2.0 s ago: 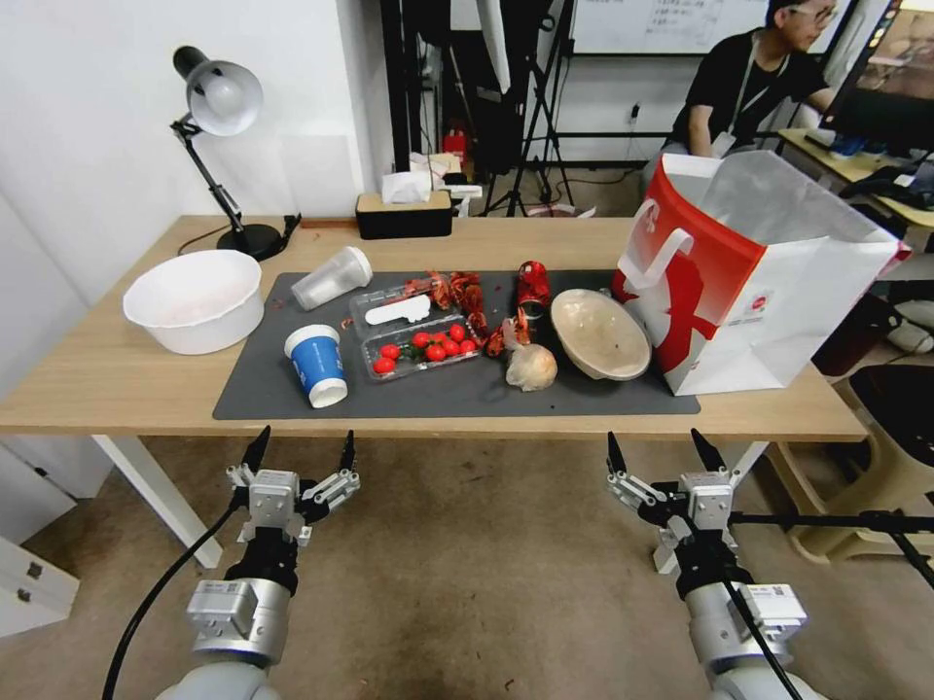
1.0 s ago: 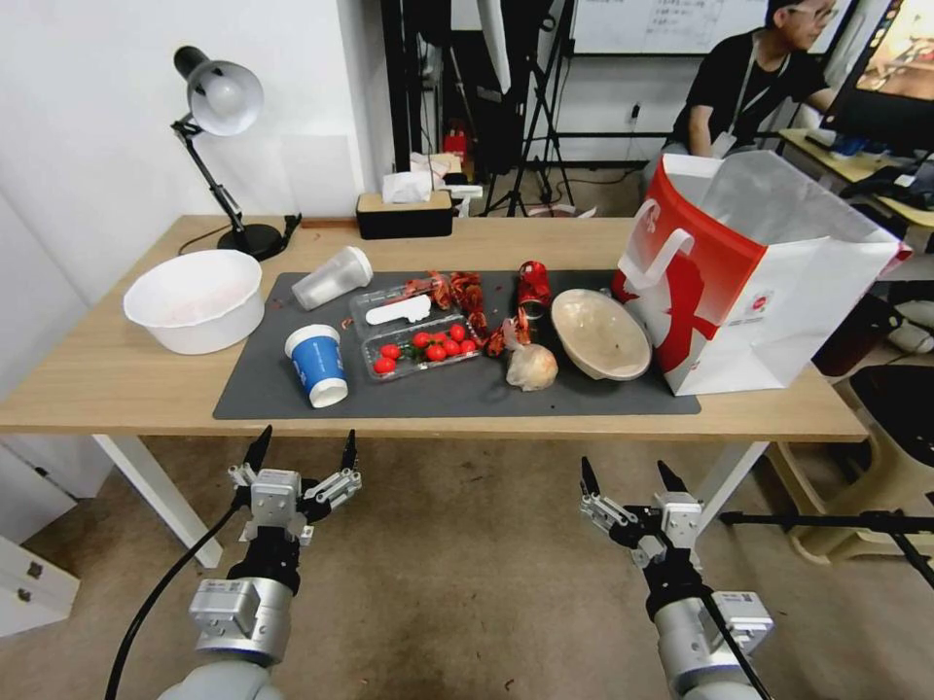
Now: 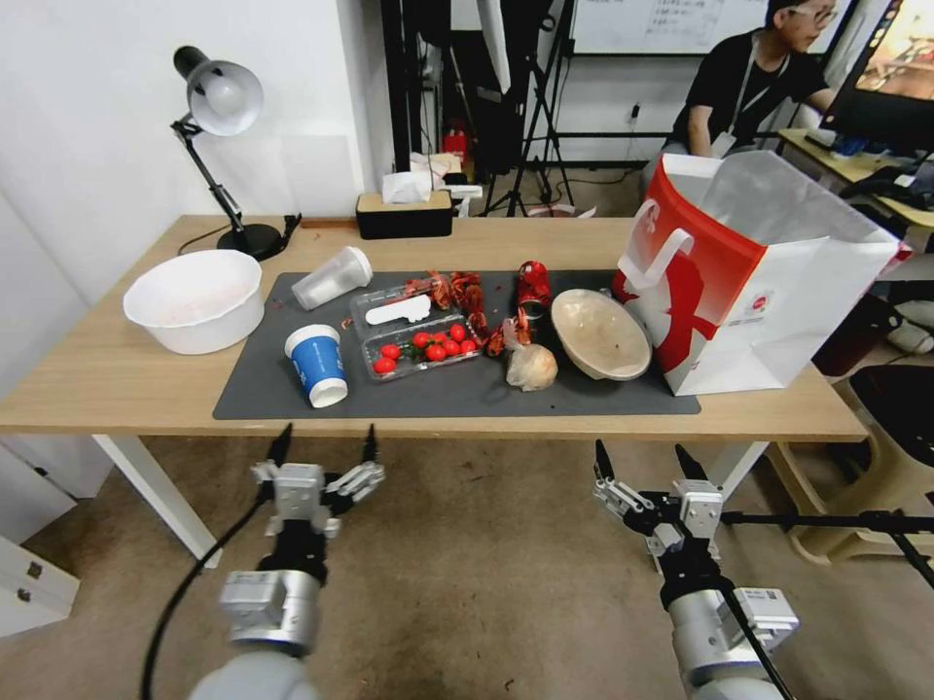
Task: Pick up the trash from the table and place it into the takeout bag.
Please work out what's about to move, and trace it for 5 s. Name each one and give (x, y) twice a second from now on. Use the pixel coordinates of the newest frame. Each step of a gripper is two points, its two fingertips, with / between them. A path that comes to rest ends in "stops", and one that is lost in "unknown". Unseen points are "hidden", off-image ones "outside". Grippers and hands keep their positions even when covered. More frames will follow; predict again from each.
beige disposable bowl: (600, 335) (600, 335) (600, 335) (600, 335) (600, 335) (600, 335) (600, 335) (611, 309) (646, 244) (652, 201) (708, 159)
robot's left gripper: (274, 428)/(353, 432) (274, 428)/(353, 432) (307, 424)/(385, 430) (338, 430)/(413, 429) (325, 430)/(401, 427) (319, 431)/(395, 427) (319, 431)/(395, 428) (317, 434)/(394, 431) stops
robot's right gripper: (663, 457)/(589, 453) (679, 443)/(602, 438) (667, 441)/(598, 427) (679, 412)/(652, 365) (670, 390)/(650, 341) (624, 376)/(613, 336) (616, 370)/(613, 358) (627, 357)/(627, 356) (689, 278)/(689, 278) (701, 242)/(700, 242) (751, 195)/(751, 195)

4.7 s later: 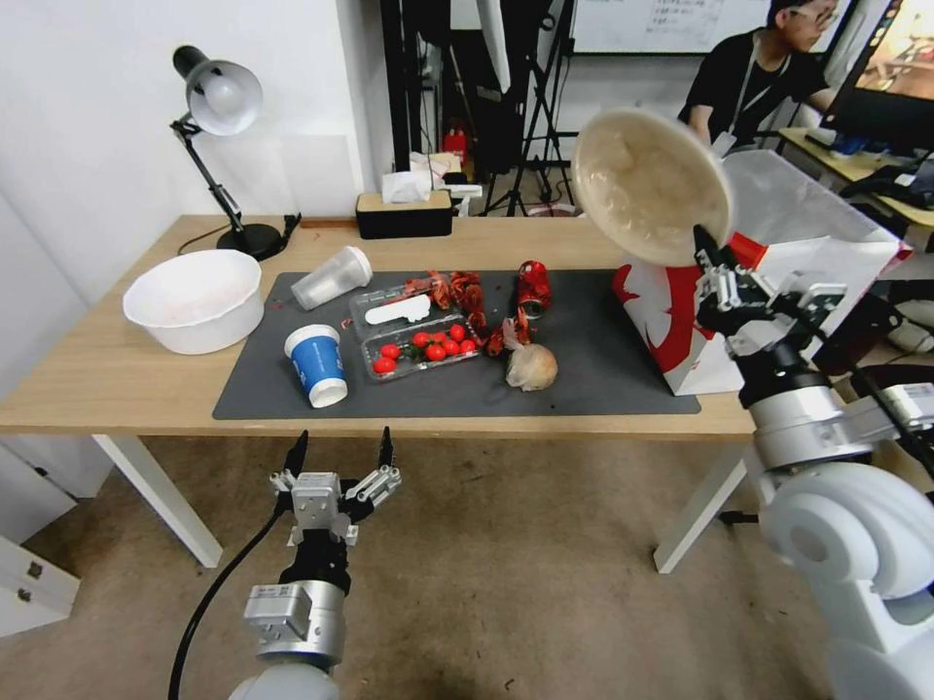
beige disposable bowl: (652, 187) (746, 141) (820, 105) hidden hidden hidden hidden hidden hidden hidden hidden
robot's right gripper: (712, 221)/(712, 221) (815, 166)/(815, 166) (875, 152)/(863, 149) (861, 177)/(803, 162) (797, 213)/(722, 199) (739, 320)/(661, 317) (702, 414)/(626, 416) (682, 427)/(609, 430) (669, 420)/(598, 425) (616, 365)/(551, 375) (575, 350)/(520, 365)

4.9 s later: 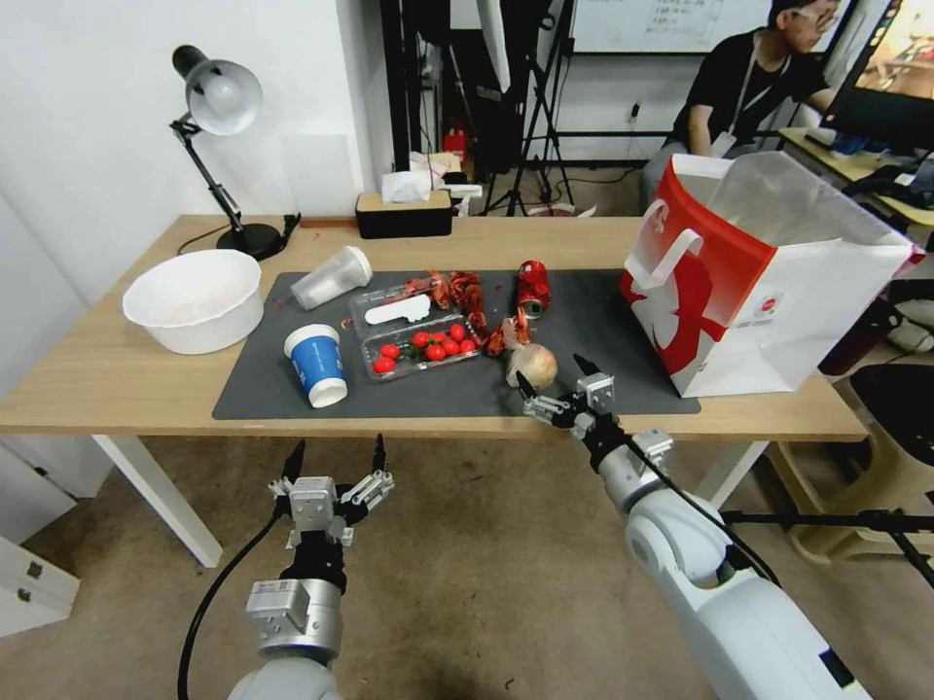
small plastic bag of food scraps: (530, 363) (530, 363) (530, 363) (529, 362) (532, 357) (540, 348) (568, 322) (677, 228) (781, 164) (784, 179) hidden
robot's right gripper: (575, 354)/(519, 369) (587, 350)/(531, 365) (596, 356)/(541, 373) (578, 346)/(526, 365) (556, 346)/(516, 362) (539, 354)/(525, 359) (559, 334)/(556, 335) (710, 201)/(706, 201) (809, 167)/(803, 166) (842, 181)/(790, 173) (854, 186)/(770, 173)

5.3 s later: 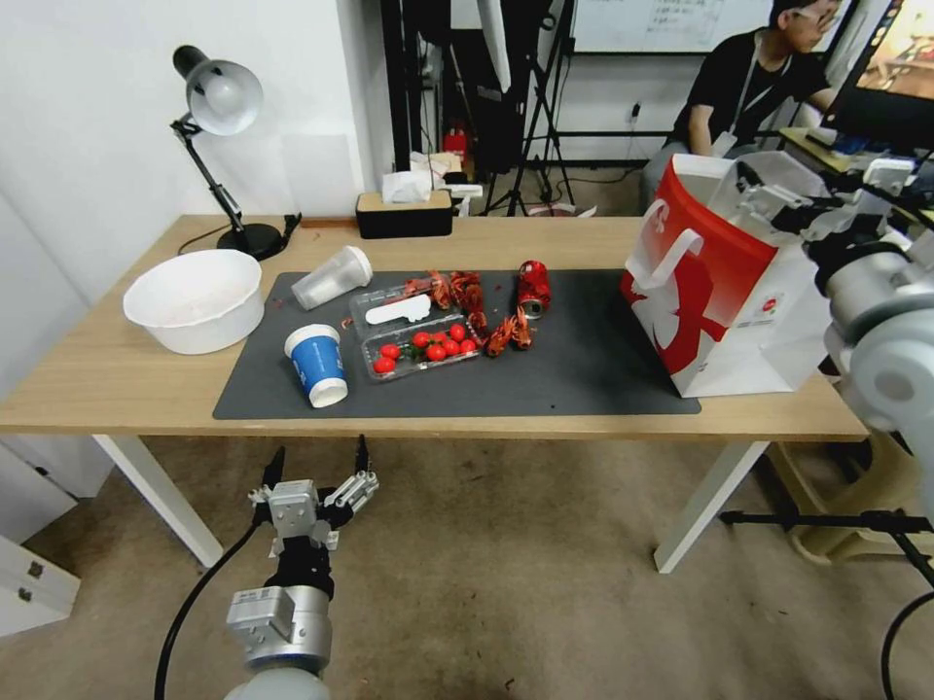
robot's right gripper: (826, 166)/(743, 159) (758, 219)/(678, 224) (719, 377)/(648, 378) (689, 432)/(624, 431) (686, 439)/(622, 437) (681, 437)/(618, 436) (663, 402)/(600, 402) (631, 351)/(571, 352) (606, 320)/(548, 324) (597, 314)/(540, 321) (581, 300)/(527, 305)

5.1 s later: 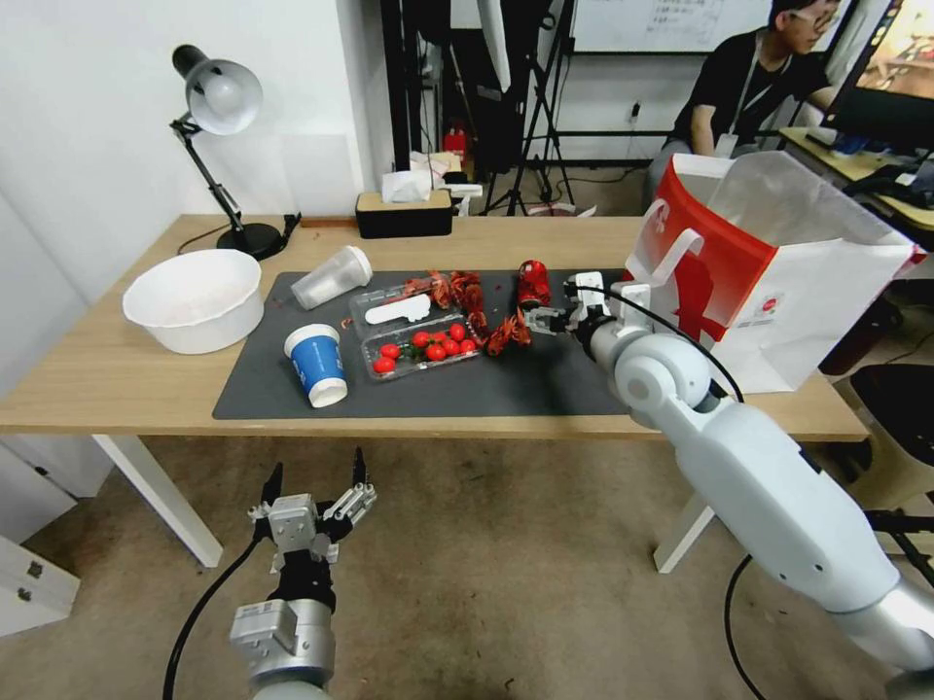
crushed red can: (533, 289) (533, 289) (533, 289) (533, 289) (533, 289) (533, 289) (531, 287) (528, 284) (563, 254) (649, 182) (734, 111)
robot's right gripper: (577, 296)/(522, 301) (565, 287)/(513, 290) (561, 277)/(510, 278) (555, 276)/(505, 276) (554, 284)/(504, 285) (557, 293)/(508, 292) (553, 299)/(512, 298) (544, 301)/(517, 300) (548, 278)/(521, 279) (576, 210)/(543, 212) (754, 127)/(712, 121)

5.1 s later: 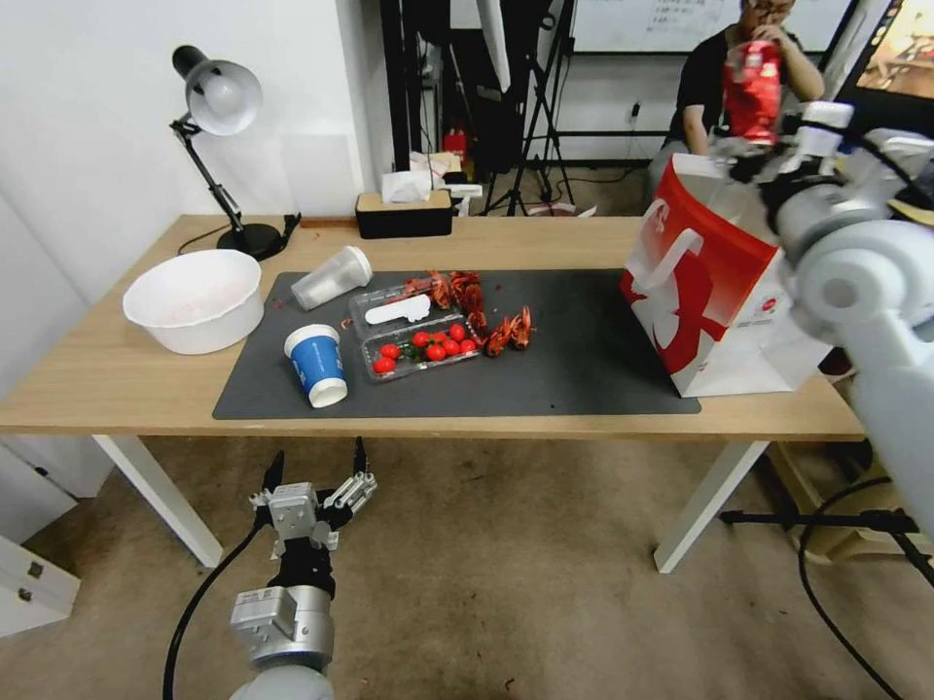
robot's left gripper: (285, 453)/(360, 439) (283, 452)/(358, 438) (281, 453)/(356, 438) (282, 451)/(357, 437) (280, 451)/(357, 437) (281, 453)/(356, 439) (283, 453)/(358, 439) (283, 451)/(358, 437) (278, 442)/(353, 426) (276, 390)/(341, 373) (289, 367)/(351, 356)
robot's right gripper: (781, 132)/(738, 125) (812, 167)/(738, 155) (810, 171)/(732, 158) (749, 176)/(674, 171) (726, 262)/(654, 266) (690, 415)/(627, 410) (689, 443)/(626, 435) (691, 449)/(628, 440) (693, 450)/(629, 442) (692, 449)/(627, 442) (691, 457)/(626, 450)

